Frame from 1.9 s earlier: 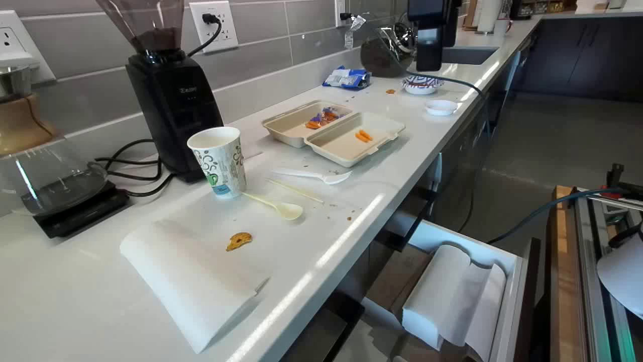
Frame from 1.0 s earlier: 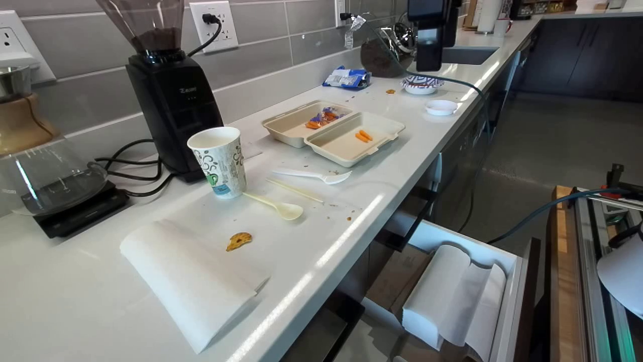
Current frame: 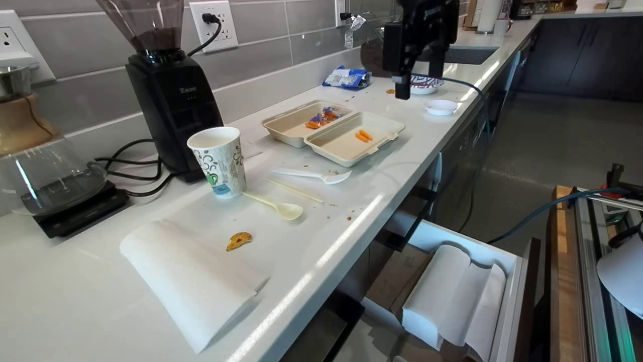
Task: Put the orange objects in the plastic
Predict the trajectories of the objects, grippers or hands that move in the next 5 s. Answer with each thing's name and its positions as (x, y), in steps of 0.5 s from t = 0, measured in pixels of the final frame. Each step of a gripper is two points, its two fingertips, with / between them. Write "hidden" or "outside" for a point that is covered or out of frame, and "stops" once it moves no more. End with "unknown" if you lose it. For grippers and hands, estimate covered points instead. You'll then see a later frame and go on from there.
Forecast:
gripper: (434, 77)/(404, 97) (410, 95)/(378, 113) (410, 93)/(378, 110) (407, 93)/(379, 109) (405, 98)/(379, 114) (403, 107)/(379, 123) (394, 115)/(371, 132) (389, 118)/(366, 135) (387, 121)/(364, 137) (383, 122)/(360, 137) (377, 127)/(358, 140)

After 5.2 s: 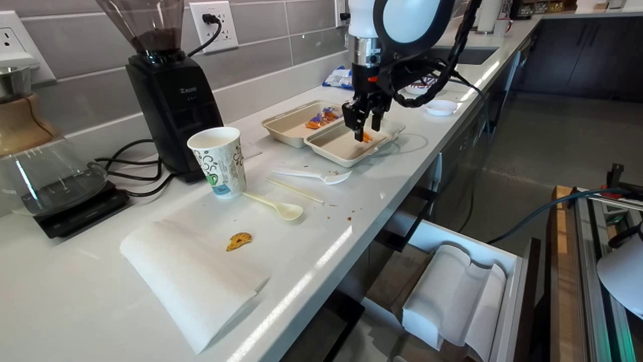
gripper: (375, 129)/(359, 139) (377, 129)/(362, 138) (377, 131)/(365, 138) (377, 130)/(365, 137) (375, 130)/(364, 136) (373, 129)/(362, 136) (371, 132)/(362, 137) (366, 136)/(361, 139) (365, 132)/(360, 135) (362, 124)/(357, 127) (368, 120)/(351, 129)

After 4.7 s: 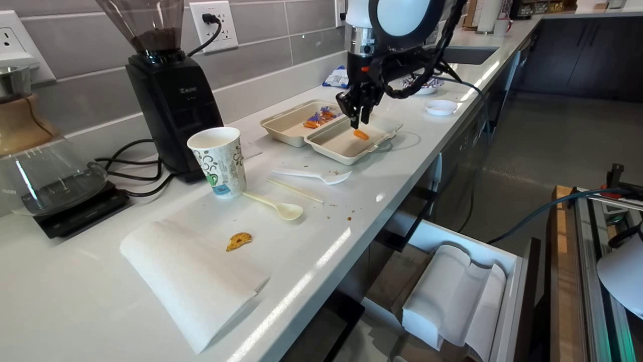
orange baby carrot: (360, 135) (360, 135) (360, 135) (360, 135) (359, 136) (356, 134) (353, 123) (351, 115) (352, 111) (354, 104) (358, 116)
orange baby carrot: (363, 134) (363, 134) (363, 134) (362, 134) (361, 135) (359, 133) (356, 122) (353, 114) (354, 110) (356, 103) (365, 118)
gripper: (364, 122)/(355, 127) (372, 118)/(349, 130) (375, 123)/(350, 136) (373, 129)/(354, 139) (362, 133)/(357, 136) (360, 133)/(355, 135) (357, 122)/(351, 124) (354, 111)/(349, 113) (354, 111)/(349, 113) (357, 101)/(352, 103) (351, 98)/(346, 100)

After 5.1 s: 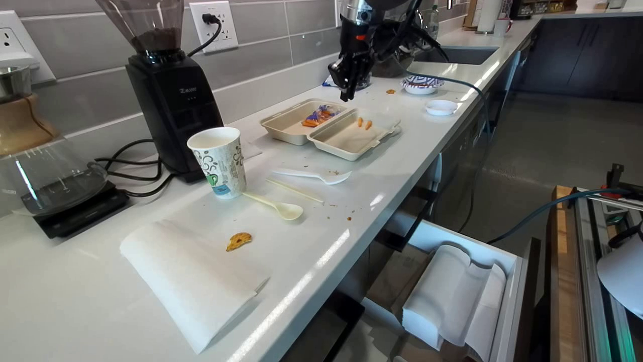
gripper: (349, 98)/(344, 100) (360, 100)/(350, 105) (390, 101)/(361, 112) (397, 106)/(364, 115) (396, 107)/(362, 113) (389, 114)/(356, 117) (386, 117)/(354, 117) (388, 121)/(356, 120) (384, 124)/(354, 122) (376, 126)/(361, 125) (370, 125)/(366, 125)

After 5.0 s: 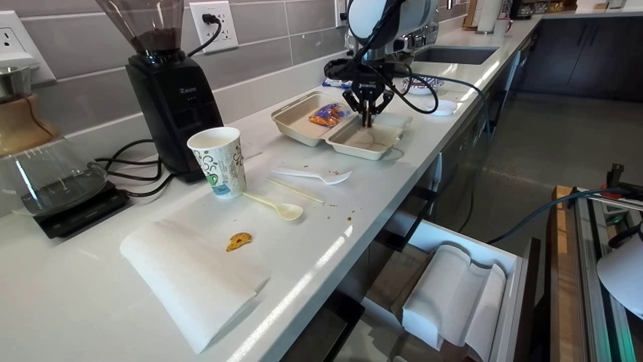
orange baby carrot: (366, 123) (364, 117) (363, 112) (361, 106) (356, 98) (349, 99) (344, 103) (342, 107) (339, 107) stops
orange baby carrot: (368, 124) (366, 118) (365, 113) (363, 107) (357, 99) (350, 100) (346, 104) (344, 108) (341, 108) stops
gripper: (370, 125)/(366, 125) (369, 123)/(366, 123) (367, 116)/(363, 115) (366, 108)/(362, 108) (358, 101)/(355, 101) (352, 101)/(348, 101) (347, 106)/(344, 106) (346, 109)/(342, 110) (342, 109)/(339, 109) stops

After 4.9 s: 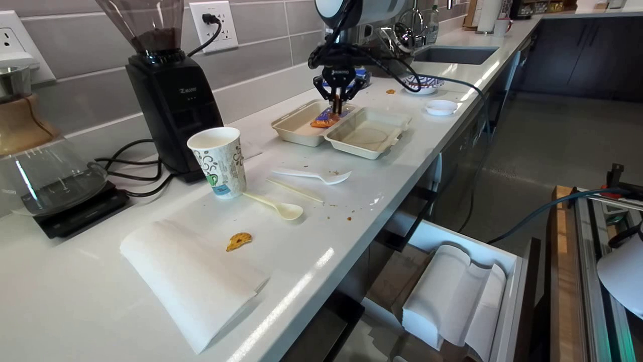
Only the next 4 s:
gripper: (340, 113)/(336, 113) (338, 112)/(334, 112) (341, 115)/(337, 115) (339, 114)/(335, 114) (344, 113)/(331, 114) (338, 113)/(338, 113) (342, 104)/(335, 104) (354, 86)/(331, 90) (348, 72)/(327, 82)

